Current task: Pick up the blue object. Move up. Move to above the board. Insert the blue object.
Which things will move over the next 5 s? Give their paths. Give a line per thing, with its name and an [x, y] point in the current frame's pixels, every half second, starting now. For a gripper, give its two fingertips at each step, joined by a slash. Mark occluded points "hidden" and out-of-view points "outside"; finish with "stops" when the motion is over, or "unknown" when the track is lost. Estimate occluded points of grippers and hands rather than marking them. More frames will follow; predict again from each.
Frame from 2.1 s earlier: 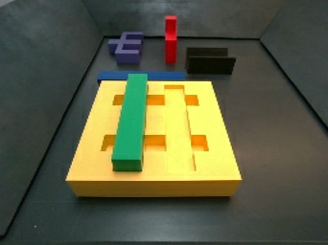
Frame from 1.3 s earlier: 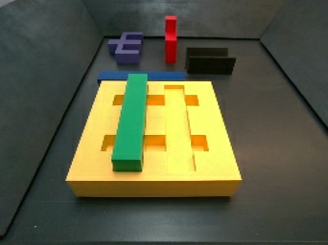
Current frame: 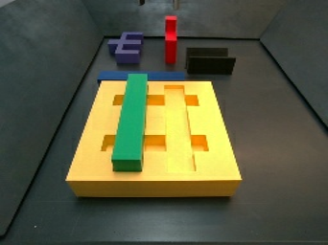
robot gripper: [142, 5]/[176, 10] [144, 26]/[174, 35] [145, 29]/[165, 43] [144, 35]/[153, 54] [142, 59]/[142, 80] [141, 66]/[142, 87] [141, 68]/[141, 89] [140, 70]/[140, 91] [140, 70]/[140, 89] [140, 70]/[140, 85] [140, 70]/[140, 81]

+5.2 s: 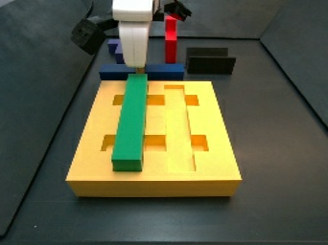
long blue bar: [141, 75] [140, 60] [139, 48] hidden hidden hidden hidden hidden hidden hidden [161, 32]
robot gripper: [140, 70]/[140, 79] [139, 55]/[139, 64] [138, 43]/[137, 52] outside outside outside outside outside outside outside [143, 19]/[185, 23]

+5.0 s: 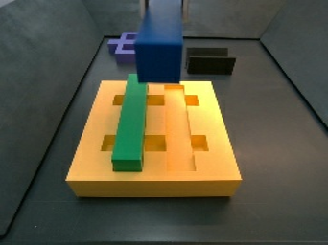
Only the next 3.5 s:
long blue bar: [161, 32] [172, 70] [178, 104] [172, 118] [175, 120] [178, 121] [180, 120] [181, 122]
robot gripper: [143, 19]/[185, 23] [155, 60]/[191, 63] [163, 96]/[193, 98] [158, 110]/[187, 112] [161, 111]/[190, 114] [163, 112]/[192, 115] [164, 112]/[193, 115] [166, 114]/[194, 116]

